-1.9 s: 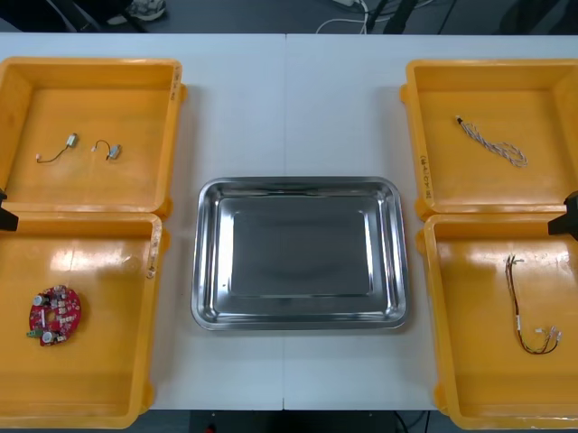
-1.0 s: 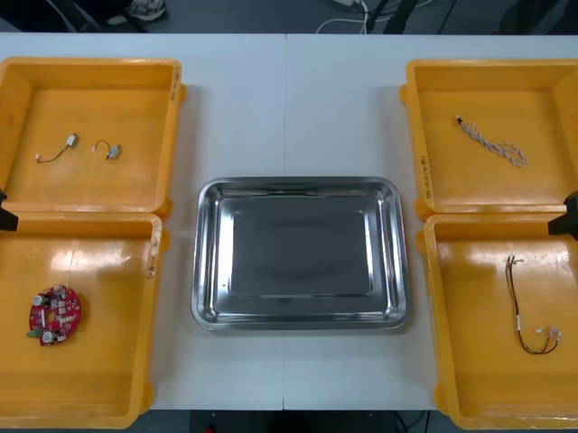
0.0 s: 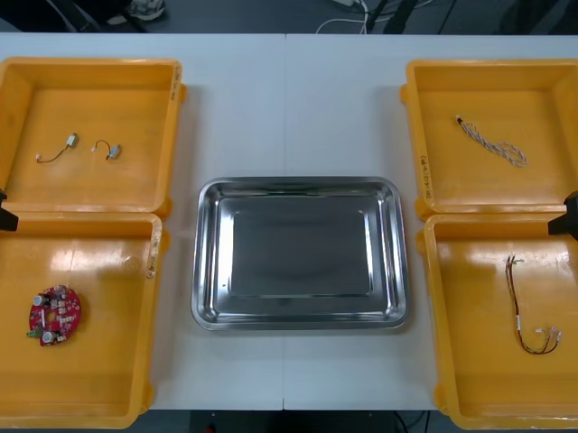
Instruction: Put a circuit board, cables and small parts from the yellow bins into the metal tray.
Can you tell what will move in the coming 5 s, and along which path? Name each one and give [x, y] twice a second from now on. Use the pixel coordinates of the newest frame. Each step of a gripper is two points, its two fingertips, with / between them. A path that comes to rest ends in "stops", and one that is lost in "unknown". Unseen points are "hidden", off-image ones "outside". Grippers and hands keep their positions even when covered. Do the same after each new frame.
robot's left gripper: [15, 226]/outside [15, 226]/outside [15, 226]/outside [15, 226]/outside [15, 226]/outside [15, 226]/outside [15, 226]/outside [15, 226]/outside [16, 234]/outside [9, 240]/outside [9, 256]/outside
robot's right gripper: [549, 230]/outside [549, 230]/outside [549, 230]/outside [549, 230]/outside [549, 230]/outside [549, 230]/outside [549, 230]/outside [549, 230]/outside [552, 217]/outside [553, 235]/outside [548, 270]/outside

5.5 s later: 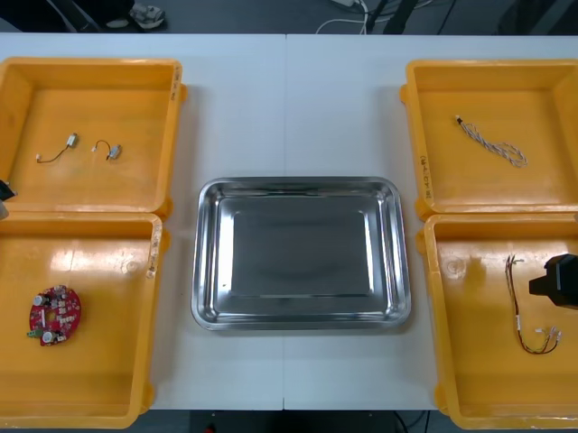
round red circuit board: [55, 315] [55, 315] [55, 315] [55, 315] [55, 315] [55, 315] [55, 315] [55, 315] [55, 315] [55, 312] [54, 301]
robot's left gripper: outside outside outside [5, 317]/outside [15, 328]/[7, 298] [18, 335]/[9, 306] [26, 352]/[18, 324] [36, 348]/[27, 320] [39, 349]/[30, 321] [38, 341]/[35, 331] [43, 333]/[42, 330]
robot's right gripper: [530, 289]/[561, 295] [527, 300]/[559, 302] [506, 306]/[537, 307] [505, 312]/[536, 313] [503, 309]/[533, 310] [498, 312]/[527, 313] [500, 316]/[529, 318] [496, 320]/[525, 322] [496, 317]/[523, 319] [509, 317]/[510, 317] [514, 317]/[514, 317]

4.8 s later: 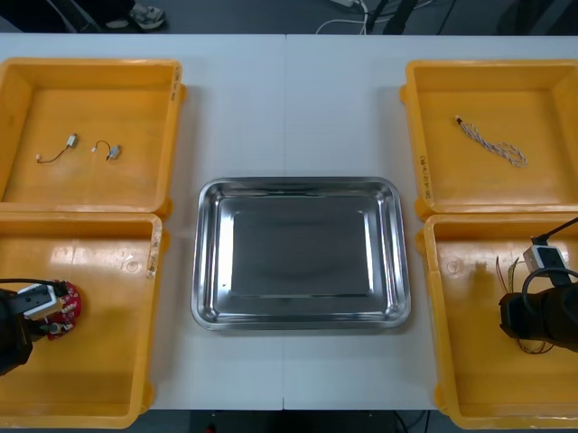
round red circuit board: [55, 310] [51, 288] [47, 265] [55, 240] [100, 218] [173, 209] hidden hidden hidden hidden hidden
red, black and yellow wire harness: [526, 308] [543, 286] [560, 265] [571, 234] [570, 205] [567, 204] [527, 212] [486, 219] [477, 219] [468, 220] [460, 220]
robot's left gripper: [43, 333]/[42, 330] [42, 326]/[41, 323] [10, 296]/[9, 292] [30, 266]/[28, 262] [97, 243]/[95, 239] [173, 241]/[169, 239] [215, 258]/[212, 256] [224, 282]/[221, 280] [246, 290]/[242, 288] [251, 290]/[247, 288] [253, 295]/[250, 294]
robot's right gripper: [509, 318]/[510, 318] [526, 305]/[527, 305] [554, 287]/[555, 287] outside outside [576, 230]/outside [520, 229]/[521, 229] [487, 228]/[487, 227] [479, 230]/[479, 229] [466, 231]/[467, 230] [466, 230]/[467, 229]

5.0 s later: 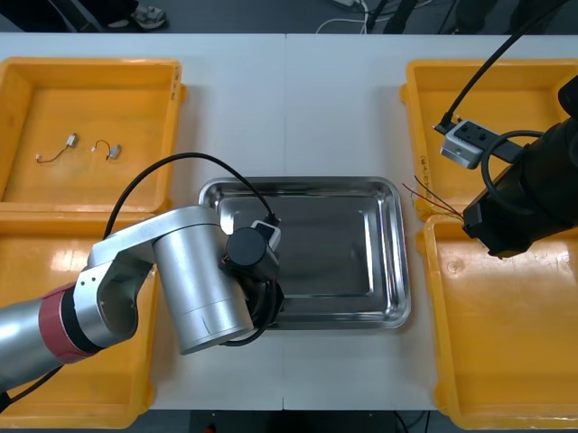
red, black and yellow wire harness: [460, 220] [460, 220] [454, 221] [416, 233] [372, 254] [358, 267] [344, 281] [341, 284] stops
robot's left gripper: [253, 295]/[250, 294] [269, 298]/[242, 287] [267, 297]/[239, 286] [251, 271]/[220, 264] [215, 235]/[185, 224] [166, 196]/[136, 189] [124, 164]/[95, 161] [79, 157]/[50, 149] [72, 146]/[44, 143] [66, 143]/[40, 136] [65, 140]/[39, 133]
robot's right gripper: [466, 230]/[467, 229] [468, 230]/[469, 229] [465, 230]/[465, 229] [425, 241]/[426, 240] [371, 261]/[371, 260] [353, 277]/[353, 277] [348, 291]/[348, 290] [351, 288]/[351, 287] [347, 296]/[354, 268] [346, 295]/[354, 267] [368, 256]/[380, 229]

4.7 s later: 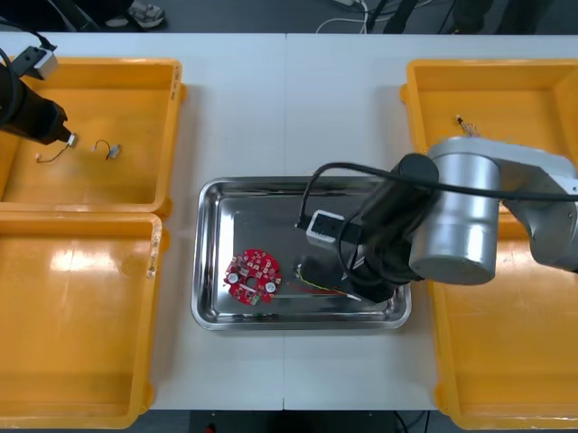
small silver part with long lead: [59, 149] [59, 149] [59, 149] [59, 149] [62, 151] [62, 152] [50, 138] [46, 124] [88, 124] [161, 161] hidden
robot's left gripper: [65, 137]/[39, 129] [67, 140]/[40, 132] [83, 148]/[58, 140] [85, 149]/[61, 143] [76, 147]/[72, 146] [81, 153]/[77, 151] [66, 138]/[62, 136] [71, 125]/[66, 123] [111, 119]/[105, 117] [181, 153]/[176, 152] [224, 194]/[219, 193]
robot's right gripper: [351, 283]/[361, 256] [386, 234]/[401, 207] [441, 180]/[465, 162] [488, 149]/[516, 138] [524, 135]/[557, 131] [512, 124]/[542, 123] [498, 124]/[526, 126] [500, 131]/[527, 129] [497, 133]/[523, 131] [480, 135]/[505, 131] [481, 136]/[505, 129]

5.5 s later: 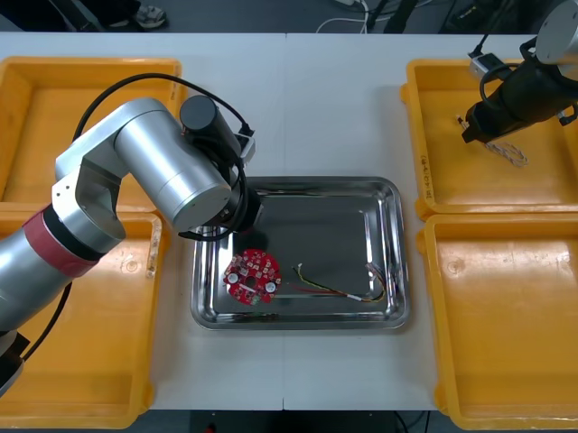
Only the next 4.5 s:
white twisted cable: [492, 143] [492, 143] [492, 143] [492, 143] [492, 143] [493, 142] [496, 138] [500, 134] [506, 130] [508, 126]
robot's left gripper: [236, 212]/[232, 210] [238, 218]/[233, 217] [247, 223]/[228, 217] [252, 224]/[227, 215] [230, 214]/[202, 207] [193, 167]/[163, 161] [155, 149]/[127, 142] [119, 147]/[95, 132] [113, 146]/[92, 131] [113, 151]/[92, 137]
robot's right gripper: [465, 139]/[488, 130] [479, 127]/[500, 115] [477, 142]/[498, 131] [477, 149]/[498, 138] [474, 148]/[495, 138] [482, 144]/[483, 143] [480, 143]/[480, 143] [492, 132]/[493, 132] [500, 125]/[501, 124] [501, 121]/[502, 121]

